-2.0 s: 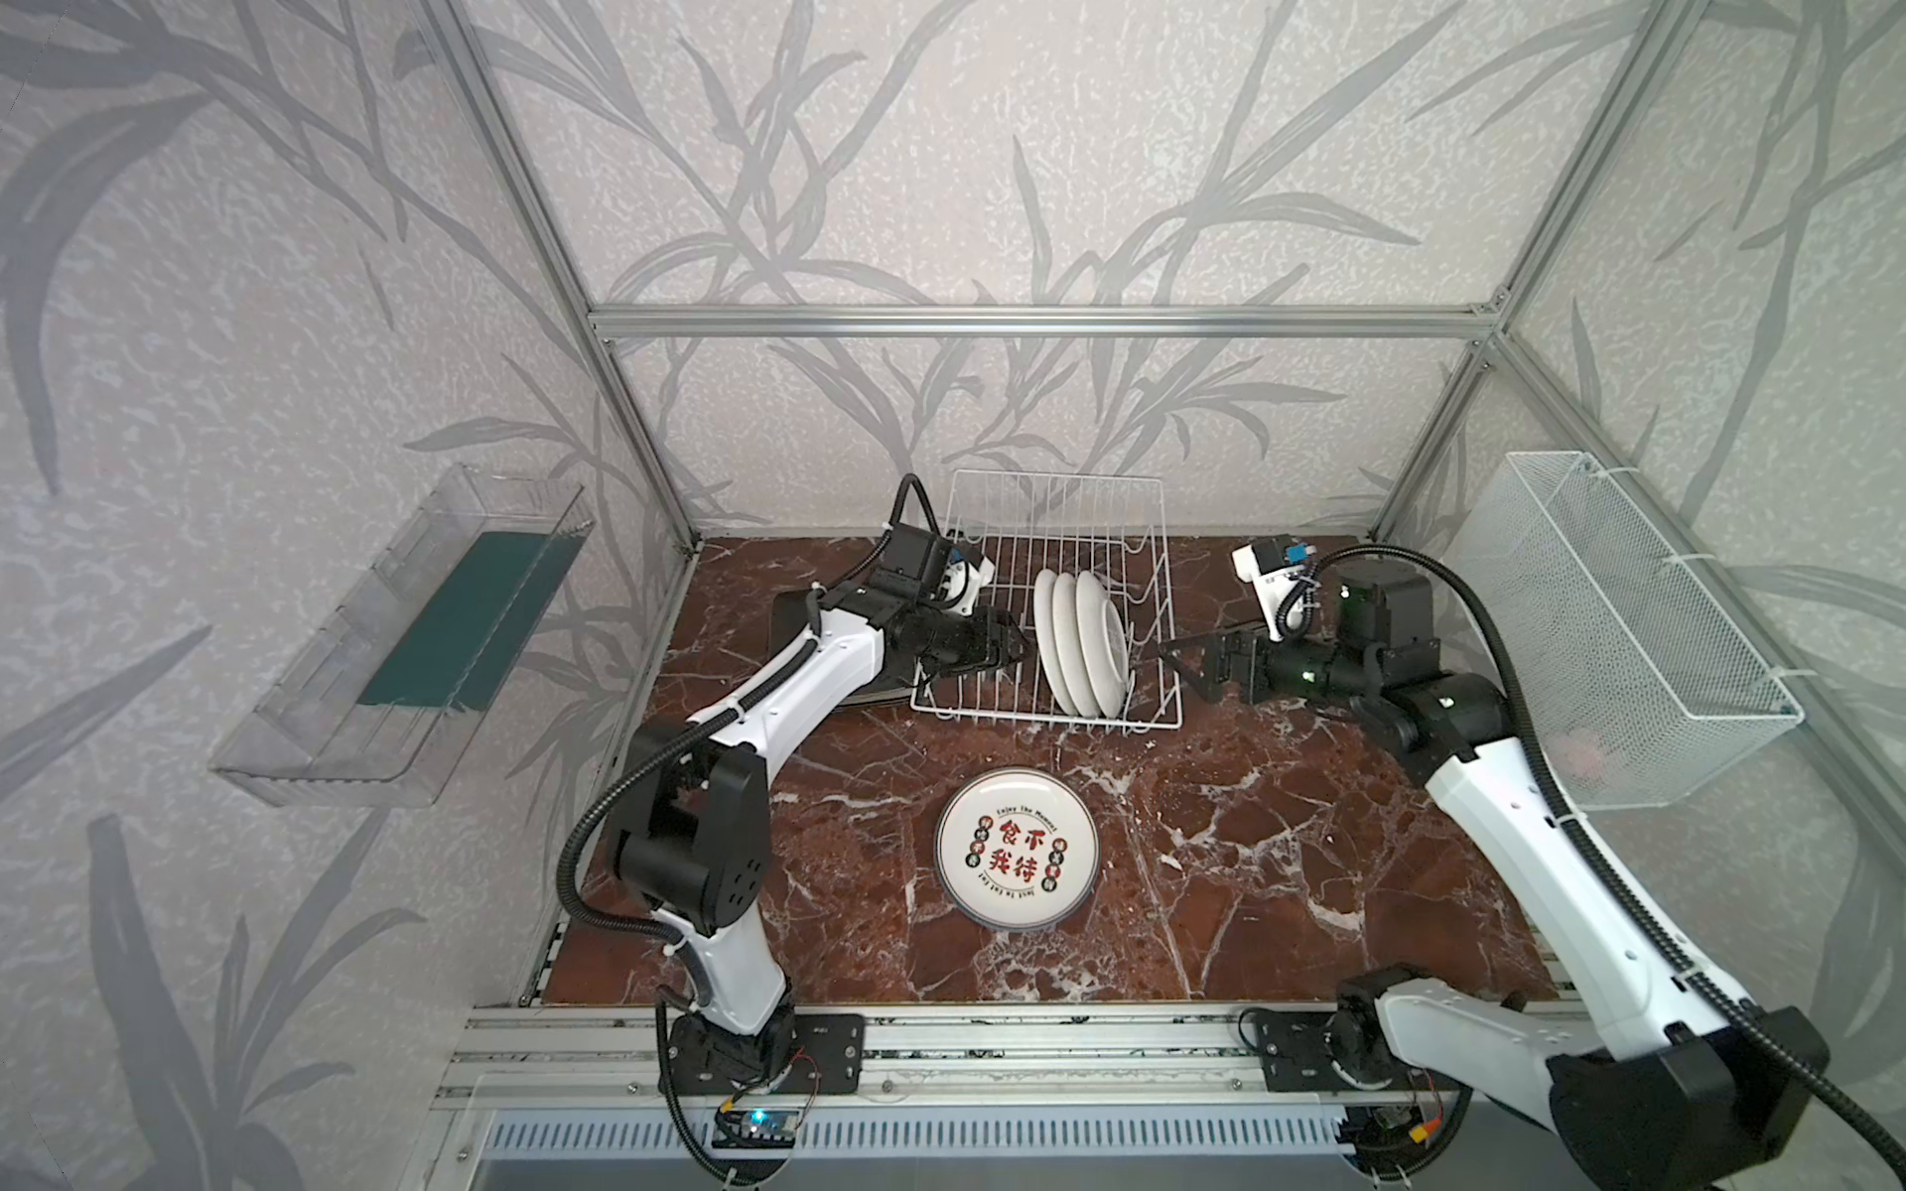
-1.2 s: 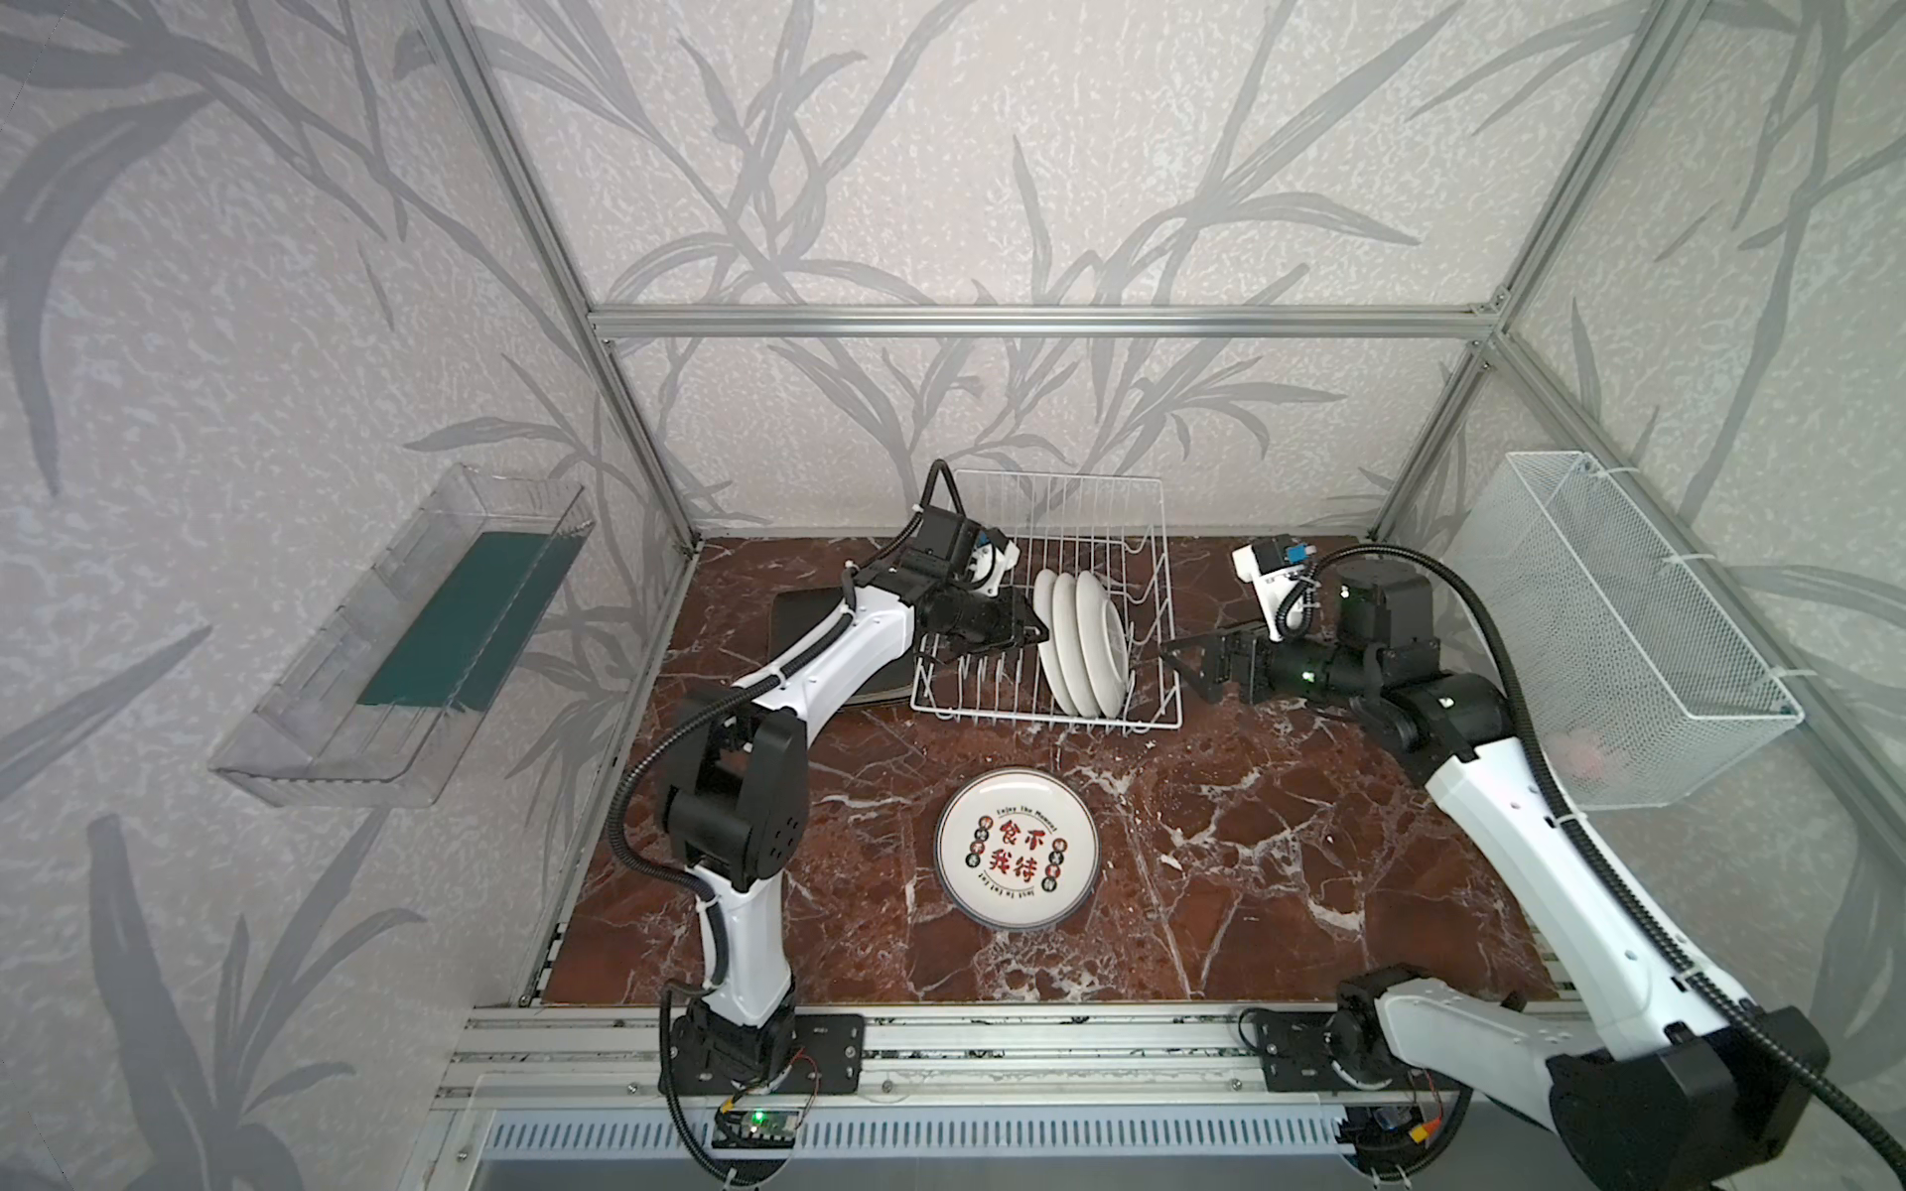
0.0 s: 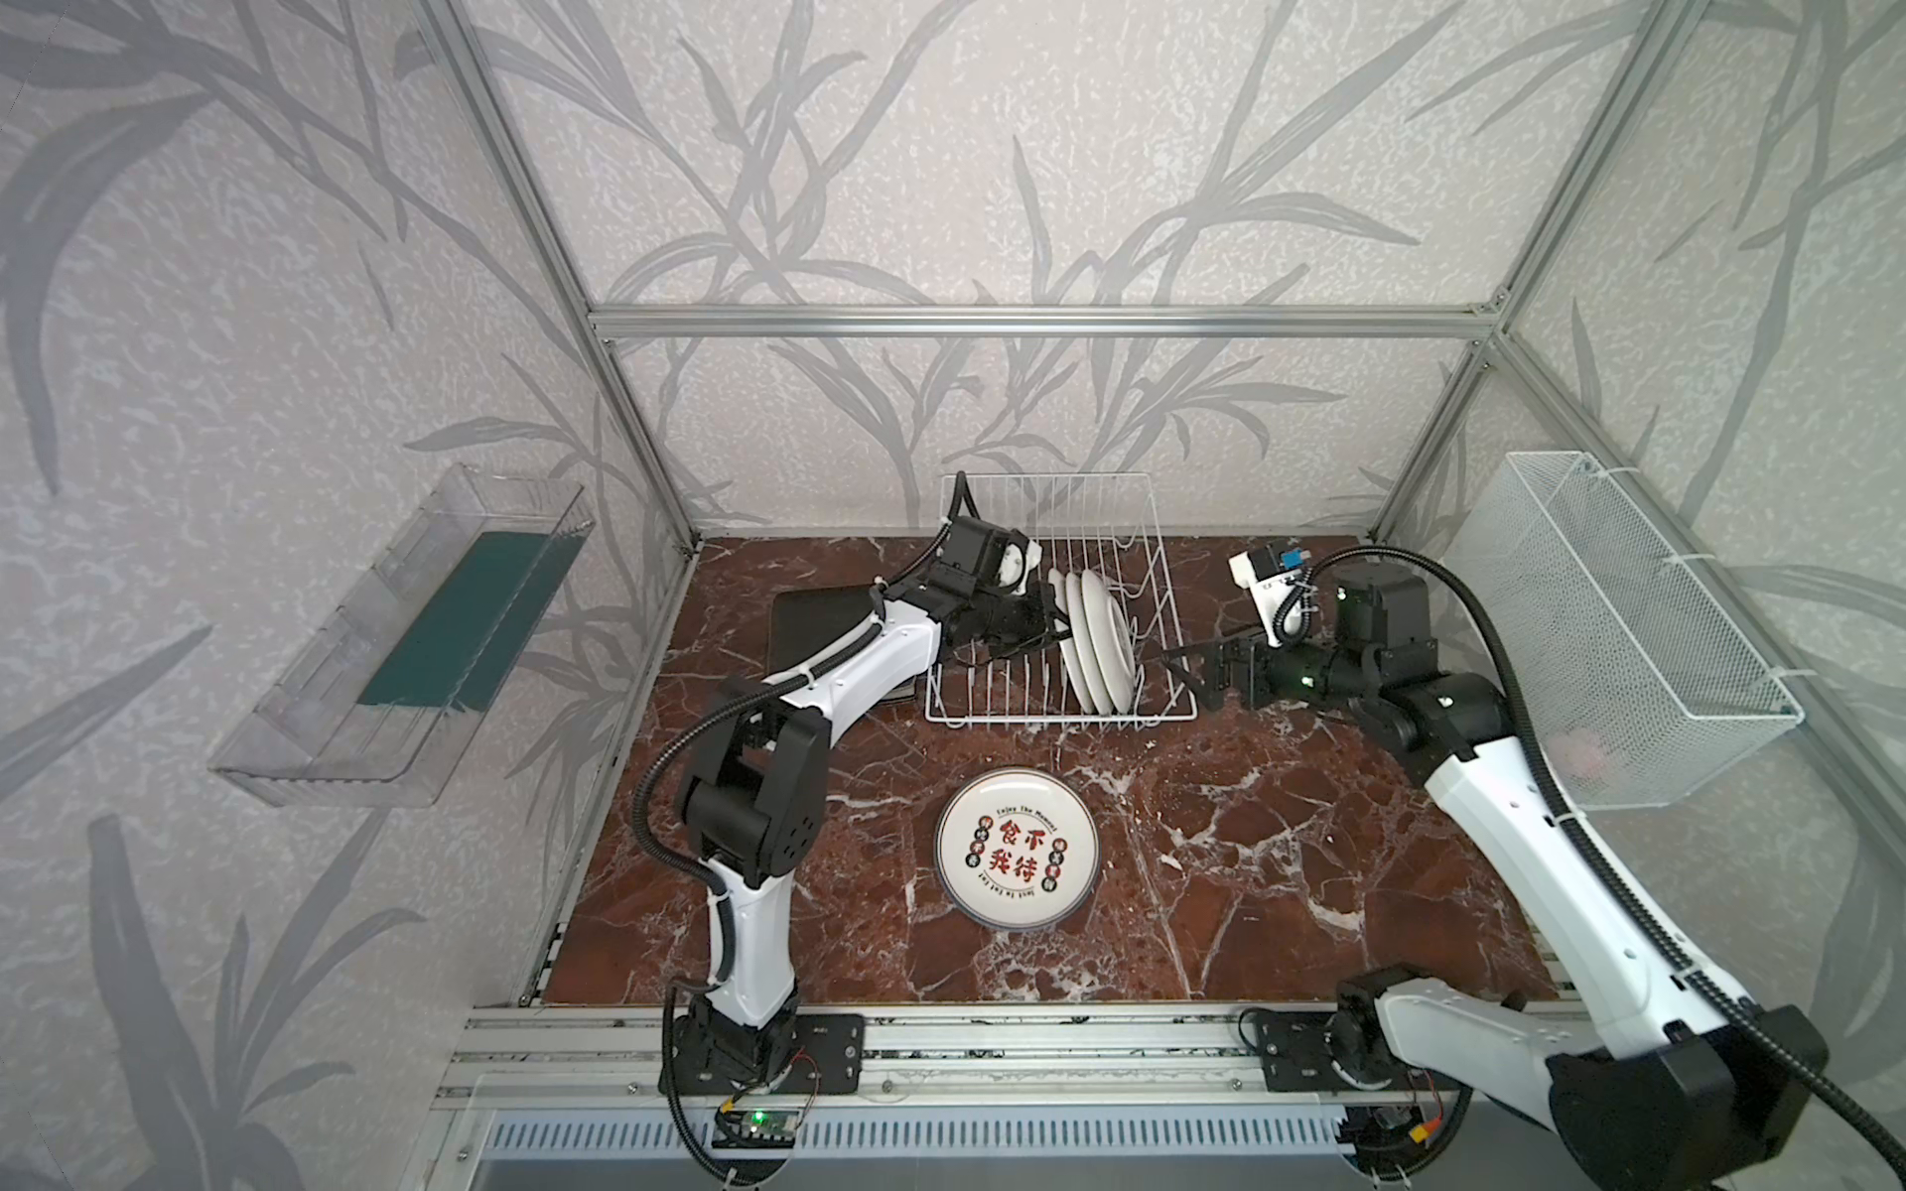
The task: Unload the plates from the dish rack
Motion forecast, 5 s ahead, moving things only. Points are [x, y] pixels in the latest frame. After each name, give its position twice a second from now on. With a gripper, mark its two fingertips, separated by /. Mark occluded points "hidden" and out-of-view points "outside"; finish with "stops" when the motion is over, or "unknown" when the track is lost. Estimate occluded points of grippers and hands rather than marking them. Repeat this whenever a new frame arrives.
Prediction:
white plate with orange sunburst: [1069, 640] [1069, 632] [1066, 621] [1048, 591] [1014, 532] [986, 518] [995, 539] [1024, 577] [1036, 587] [1039, 590] [1049, 577]
robot's left gripper: [1074, 632]/[1076, 631] [1073, 627]/[1075, 626] [1070, 611]/[1072, 610] [1053, 584]/[1055, 583] [1021, 536]/[1023, 536] [988, 549]/[991, 550] [986, 611]/[988, 614] [1002, 642]/[1003, 646] [1011, 645]/[1012, 648] [1009, 650]/[1009, 653] [997, 613]/[1017, 664]
robot's right gripper: [1165, 657]/[1221, 638] [1167, 657]/[1224, 637] [1172, 654]/[1231, 634] [1180, 648]/[1240, 629] [1182, 633]/[1242, 623] [1169, 609]/[1223, 612] [1138, 562]/[1183, 577] [1085, 558]/[1127, 575] [1081, 574]/[1101, 584] [1089, 586]/[1097, 591] [1100, 583]/[1103, 585]

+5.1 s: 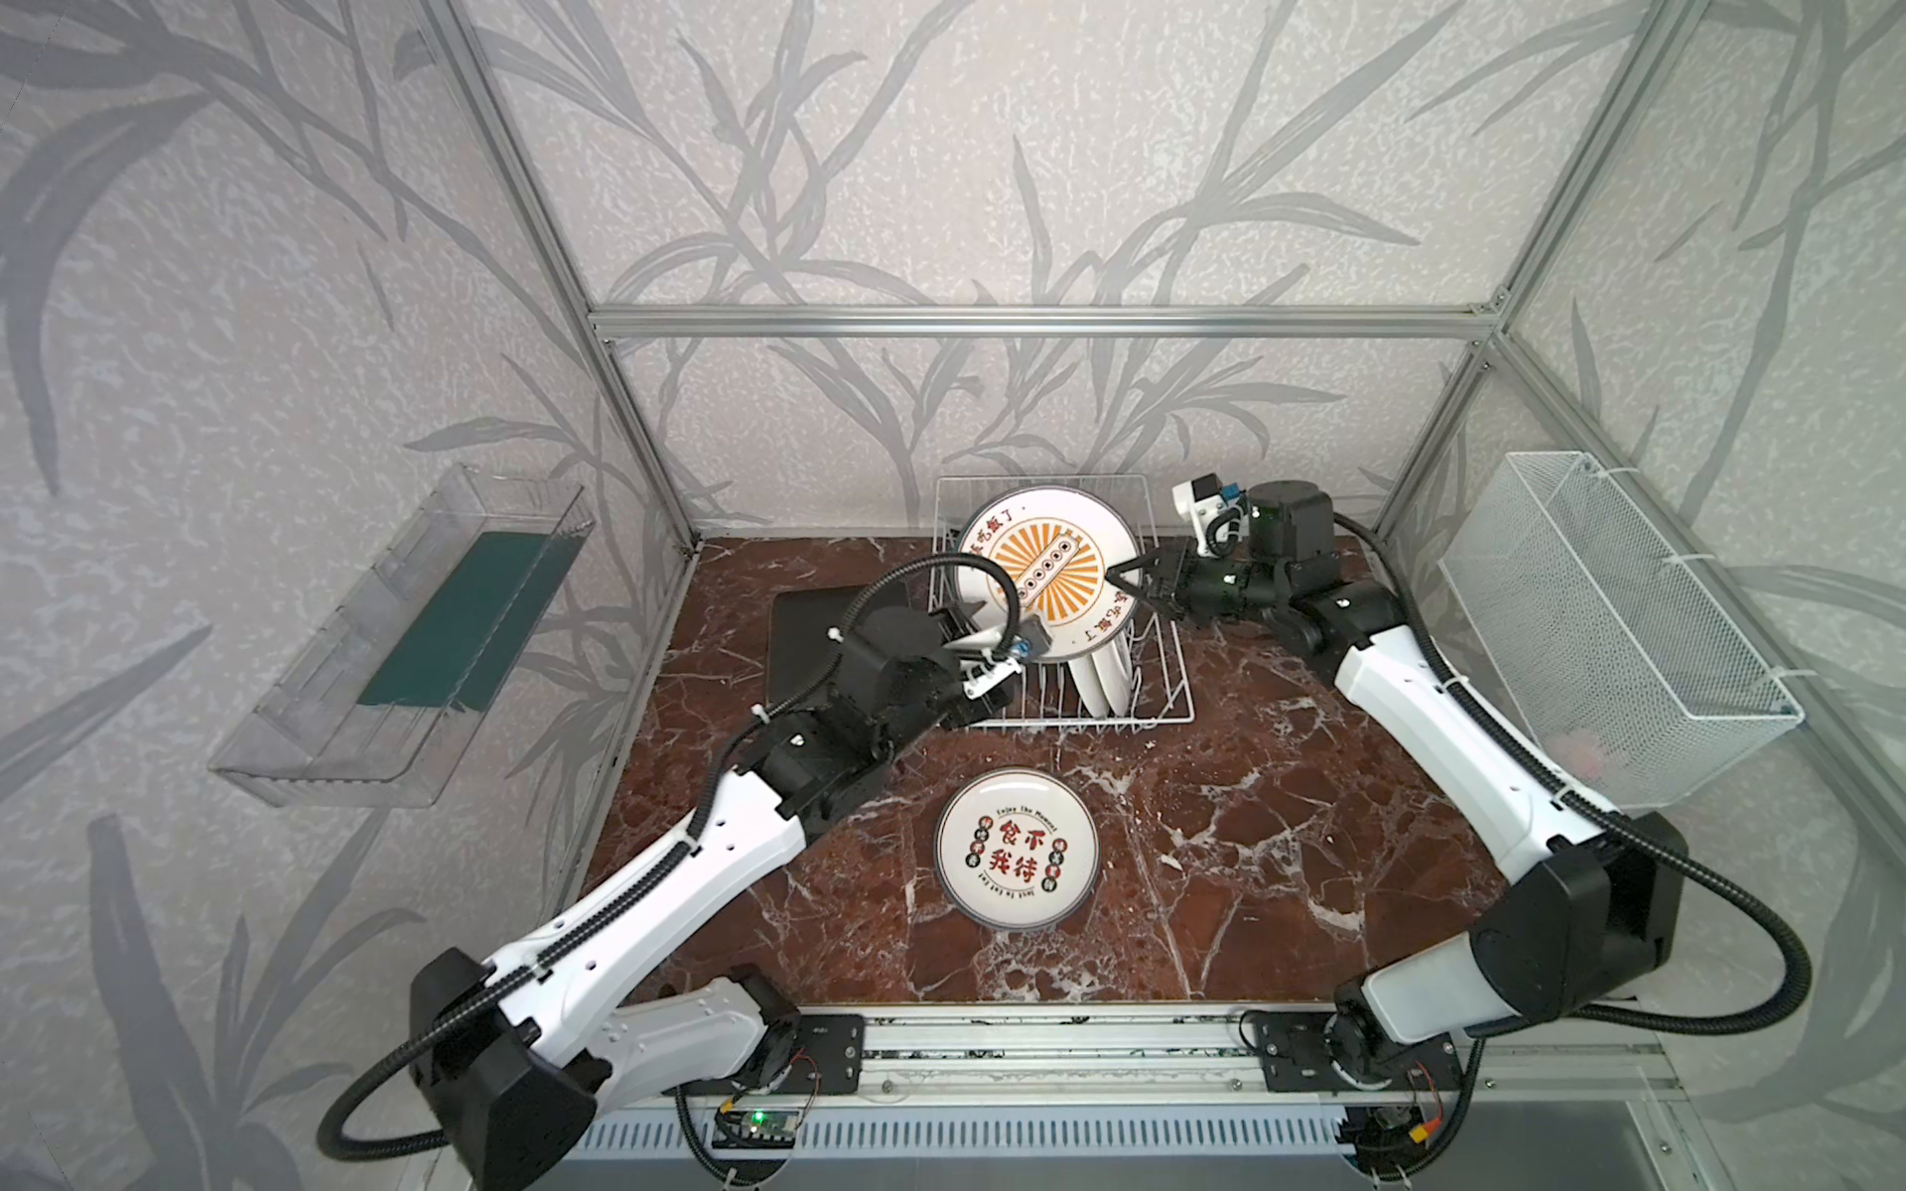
white plate with orange sunburst: [1051, 575] [1051, 581] [1051, 587] [1048, 595] [1027, 637] [1007, 716] [993, 809] [995, 838] [1005, 840] stops
robot's left gripper: [979, 605]/[1009, 656] [926, 578]/[970, 598] [984, 594]/[1007, 593] [995, 599]/[996, 598] [970, 629]/[973, 628] [938, 748]/[941, 748] [934, 839]/[937, 837] [943, 838]/[946, 836] [957, 840]/[959, 838] [966, 843]/[970, 841] [959, 854]/[983, 840]
robot's right gripper: [1107, 574]/[1110, 577] [1119, 585]/[1122, 587] [1114, 582]/[1117, 584] [1108, 586]/[1111, 587] [1109, 601]/[1149, 598] [1147, 697]/[1188, 645] [1129, 786]/[1157, 707] [1123, 800]/[1149, 719] [1123, 788]/[1154, 709] stops

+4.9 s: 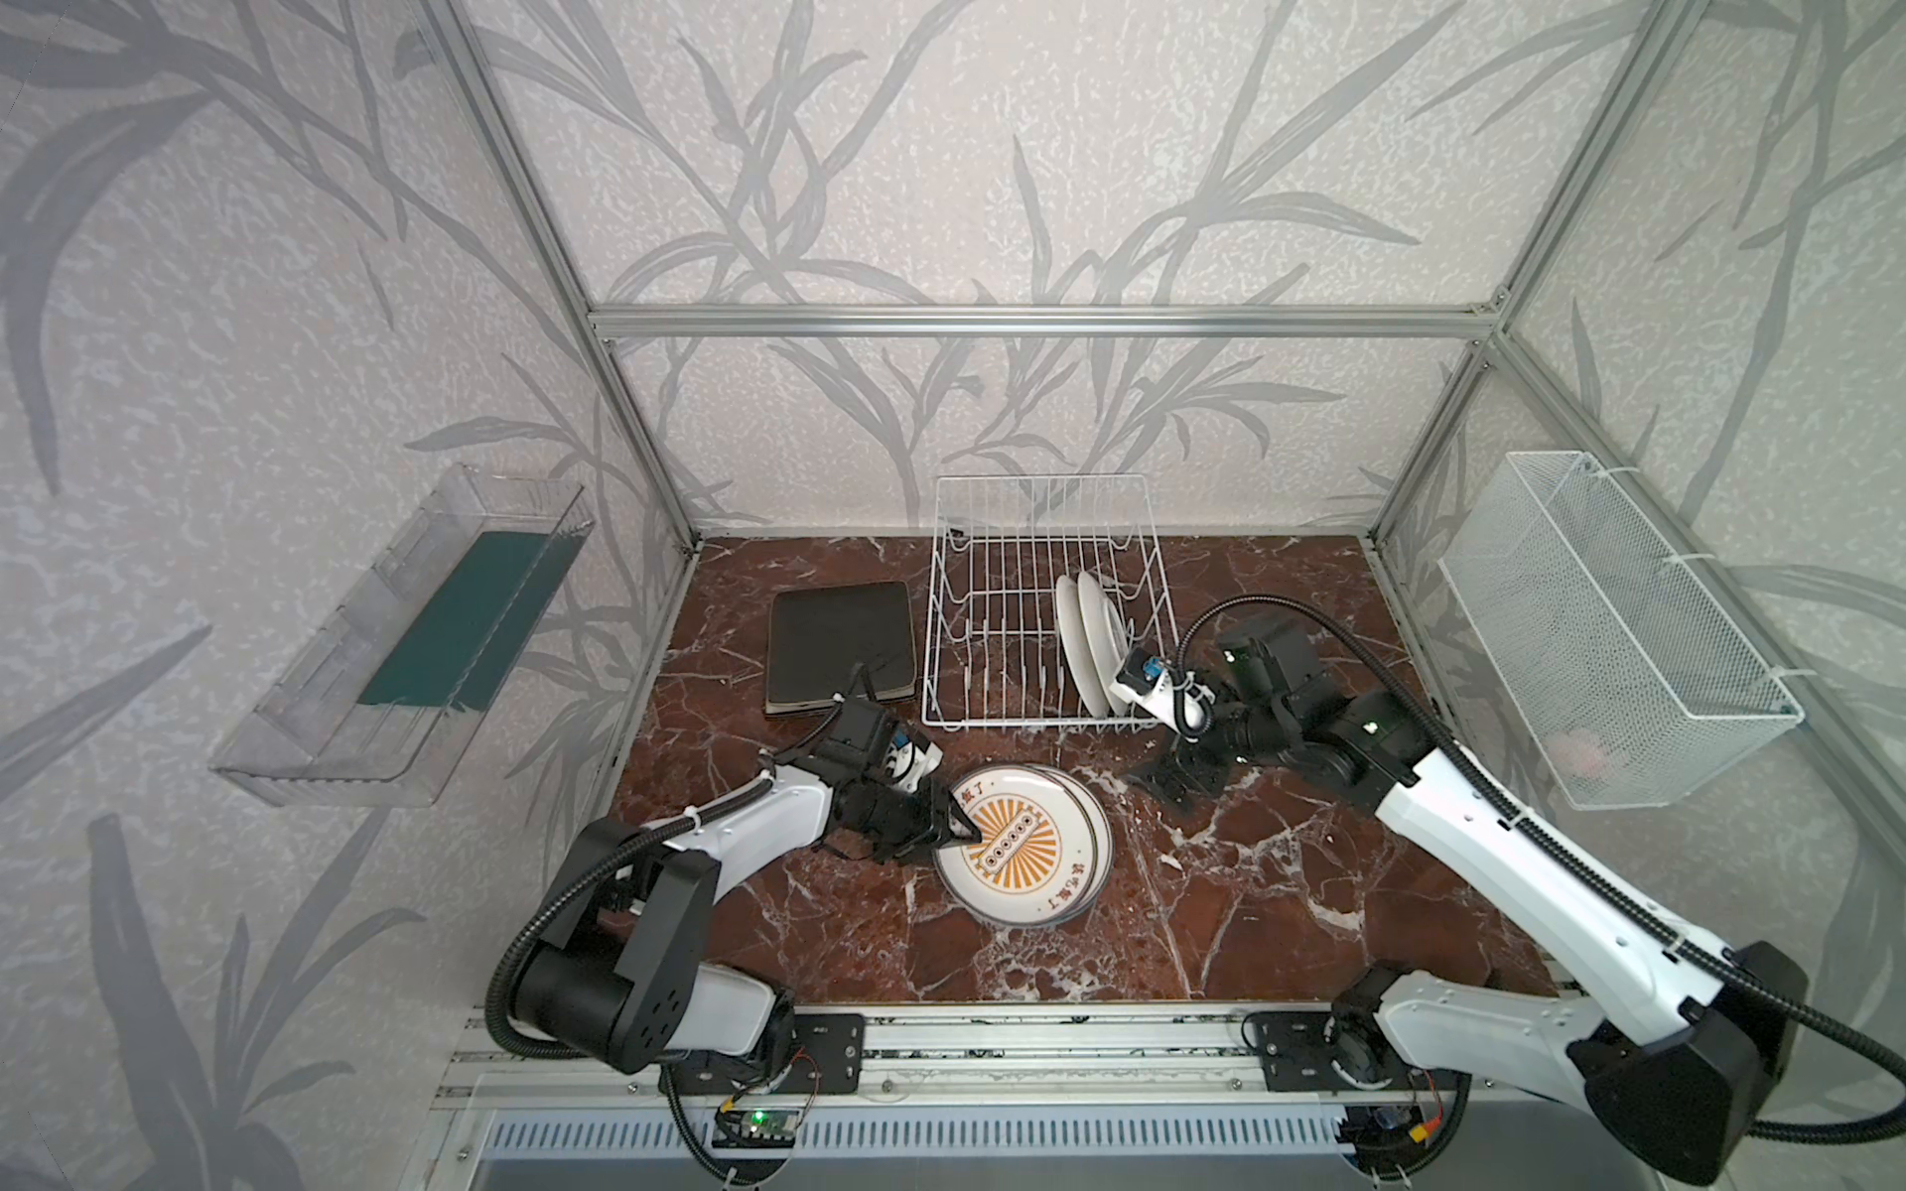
robot's left gripper: [959, 852]/[980, 840] [955, 852]/[994, 832] [944, 855]/[1001, 827] [946, 809]/[1004, 781] [939, 838]/[999, 809] [933, 848]/[996, 821] [923, 837]/[990, 815] [930, 762]/[998, 743] [990, 681]/[1044, 671] [1045, 637]/[1077, 634] [1055, 647]/[1079, 643]
robot's right gripper: [1121, 779]/[1155, 704] [1121, 773]/[1156, 696] [1125, 769]/[1161, 692] [1126, 767]/[1164, 690] [1126, 767]/[1164, 690] [1126, 767]/[1164, 690] [1127, 767]/[1164, 689] [1141, 728]/[1196, 659] [1168, 695]/[1236, 649] [1176, 689]/[1246, 651] [1177, 682]/[1247, 646]

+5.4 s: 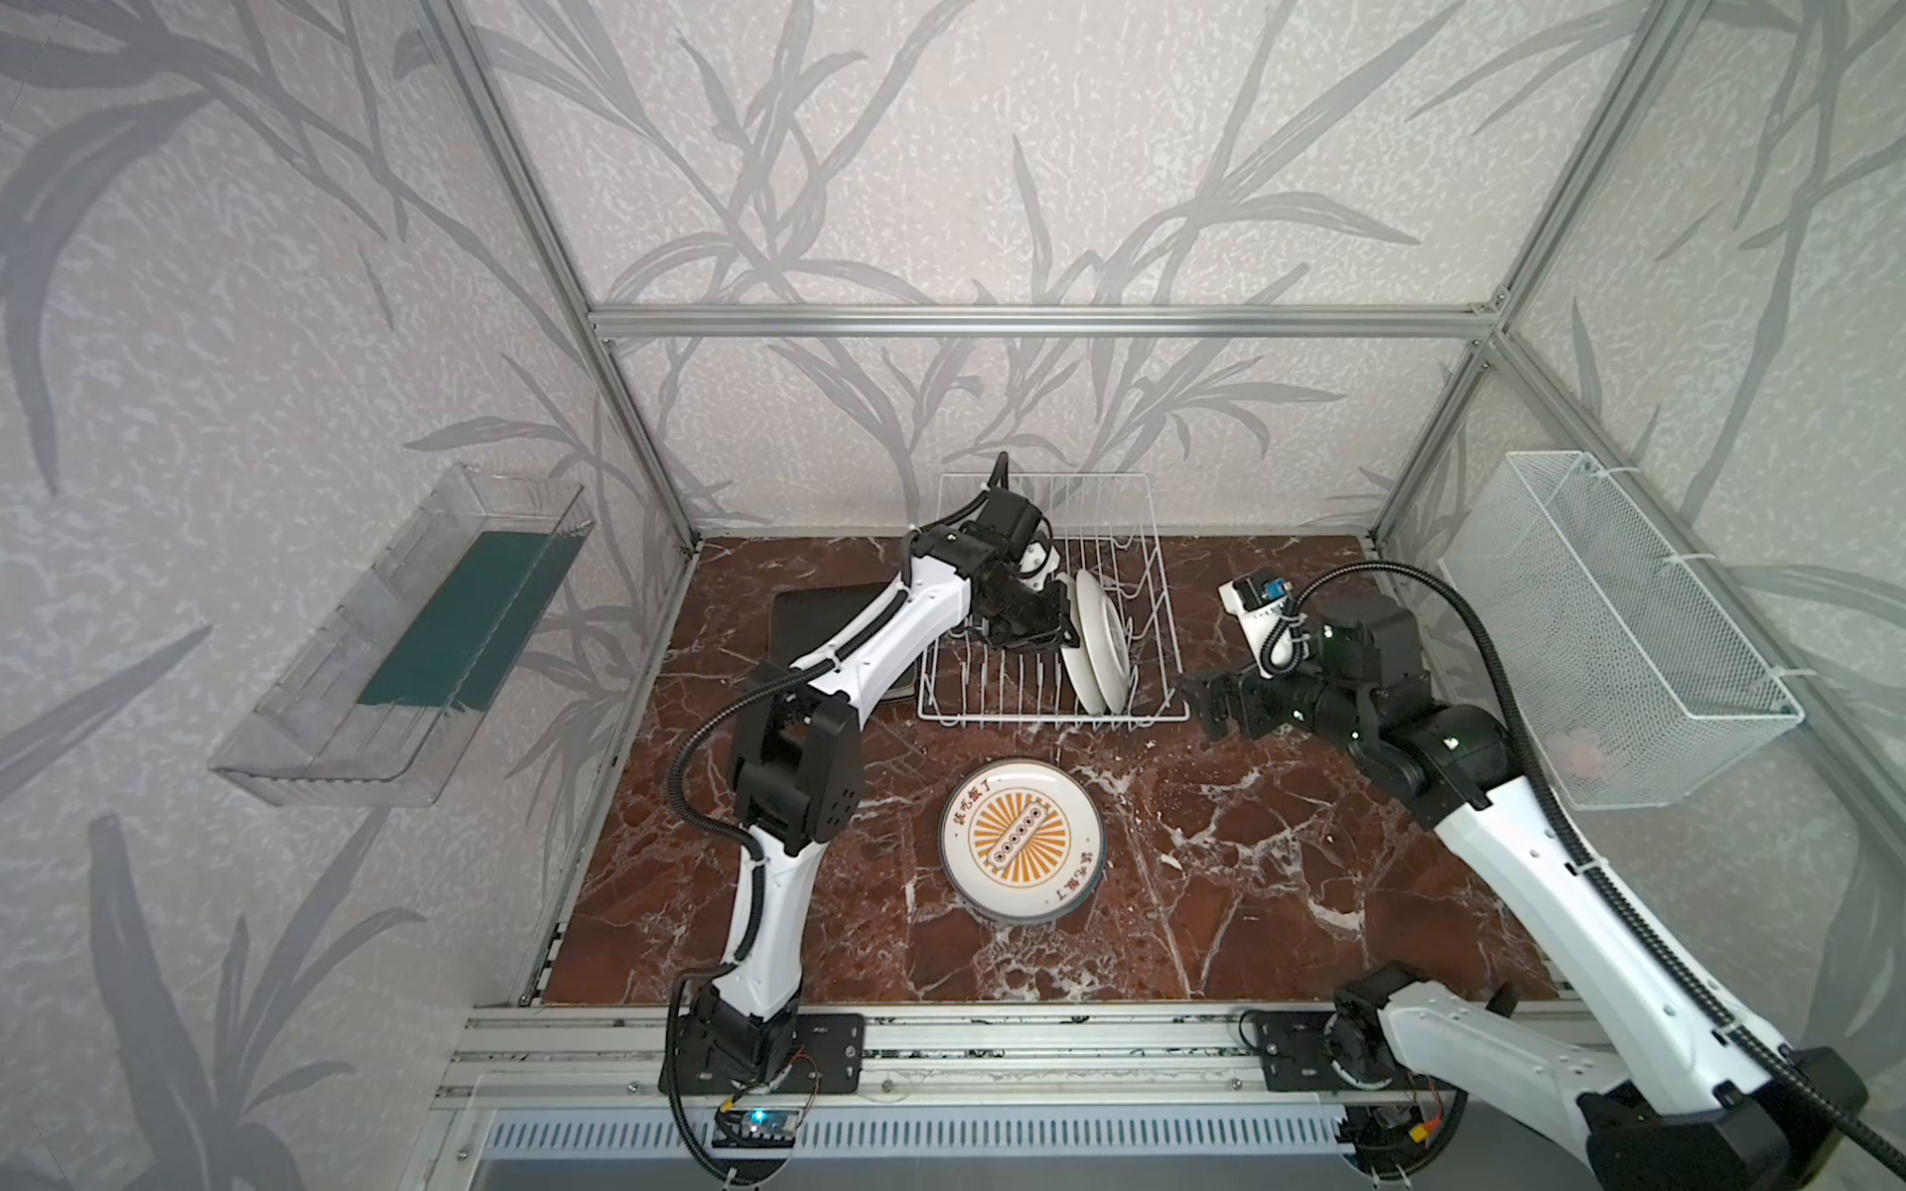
white plate with orange sunburst: [1078, 643] [1084, 641] [1084, 640] [1081, 637] [1081, 626] [1086, 613] [1071, 584] [1051, 551] [1019, 531] [1014, 540] [1029, 587]
robot's left gripper: [1066, 648]/[1080, 644] [1085, 641]/[1089, 640] [1084, 639]/[1087, 638] [1082, 632]/[1085, 631] [1085, 621]/[1088, 620] [1092, 610]/[1095, 609] [1083, 585]/[1086, 584] [1062, 564]/[1065, 564] [1009, 572]/[1012, 573] [984, 617]/[986, 621] [994, 663]/[995, 667]
robot's right gripper: [1176, 680]/[1245, 644] [1176, 681]/[1245, 644] [1176, 681]/[1246, 644] [1176, 680]/[1246, 644] [1176, 680]/[1246, 643] [1178, 678]/[1248, 641] [1176, 674]/[1246, 639] [1174, 666]/[1244, 635] [1168, 646]/[1233, 626] [1145, 619]/[1202, 622] [1121, 609]/[1167, 626]

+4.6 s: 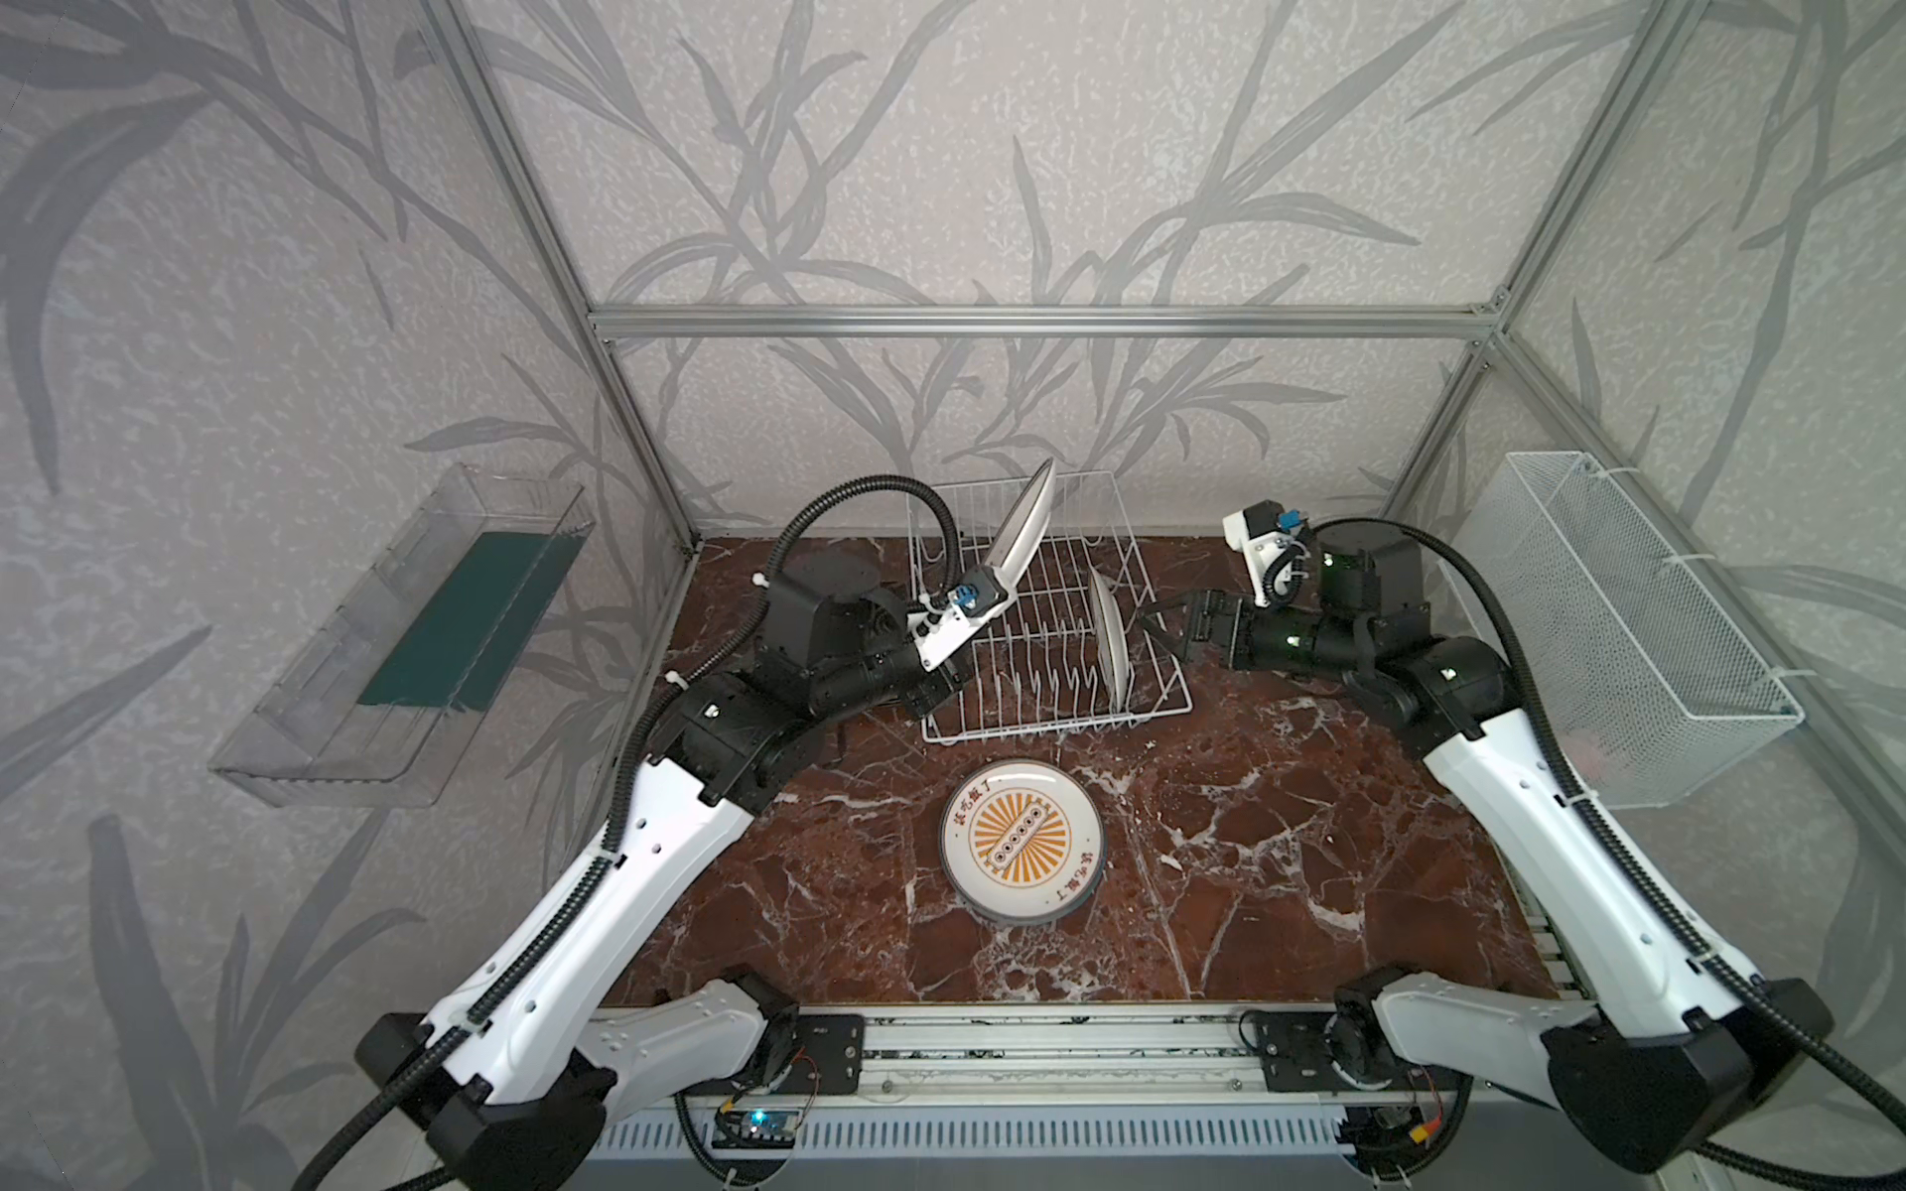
white plate with orange sunburst: [1012, 542] [1033, 598] [1045, 628] [1048, 634] [1051, 640] [1071, 634] [1090, 628] [1089, 630] [1087, 631] [1076, 650] [1062, 681]
robot's left gripper: [985, 624]/[987, 628] [996, 666]/[997, 670] [997, 685]/[997, 689] [998, 695]/[997, 698] [999, 689]/[998, 692] [1007, 661]/[1005, 712] [922, 600]/[987, 662] [992, 612]/[1035, 624] [1022, 632]/[1036, 635] [1022, 638]/[1024, 638] [1001, 672]/[1003, 672]
robot's right gripper: [1139, 614]/[1193, 620] [1117, 609]/[1161, 628] [1109, 600]/[1150, 622] [1095, 610]/[1121, 627] [1099, 629]/[1108, 636] [1106, 639]/[1110, 642] [1149, 623]/[1152, 626] [1154, 619]/[1157, 619] [1149, 618]/[1152, 618] [1141, 619]/[1149, 618] [1142, 636]/[1190, 623]

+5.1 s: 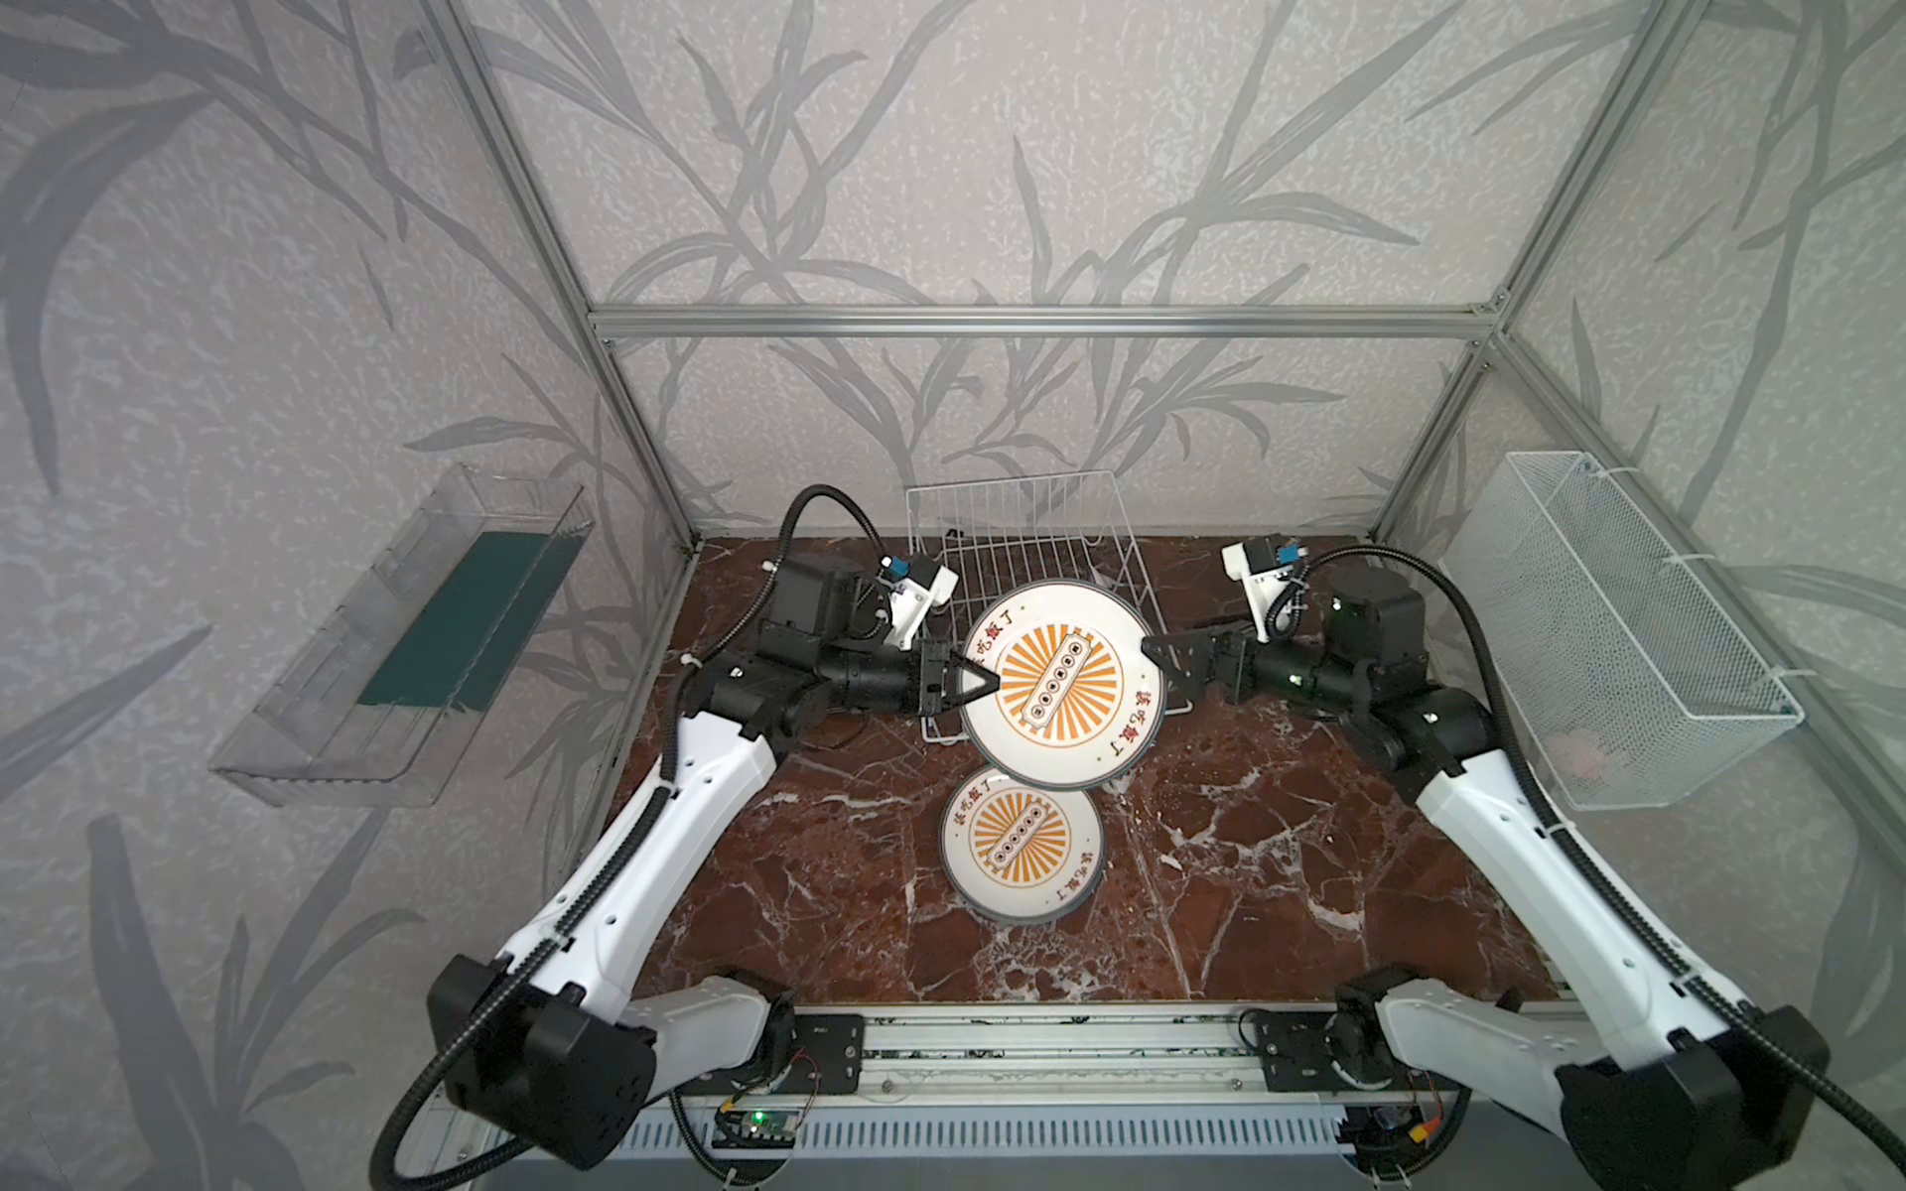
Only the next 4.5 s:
white plate with orange sunburst: [1060, 685] [1013, 795] [1001, 838] [1009, 845] stops
robot's left gripper: [994, 683]/[996, 683] [949, 806]/[951, 805] [941, 852]/[943, 850] [961, 850]/[963, 848] [956, 857]/[976, 846] [933, 864]/[981, 841] [908, 827]/[972, 803] [956, 670]/[1016, 653] [1047, 603]/[1091, 597] [1098, 619]/[1128, 616]
robot's right gripper: [1146, 642]/[1195, 626] [1160, 675]/[1215, 647] [1162, 674]/[1217, 648] [1162, 671]/[1220, 647] [1163, 671]/[1222, 647] [1164, 665]/[1222, 642] [1163, 664]/[1222, 641] [1175, 661]/[1239, 638] [1190, 679]/[1260, 658] [1199, 679]/[1271, 656]

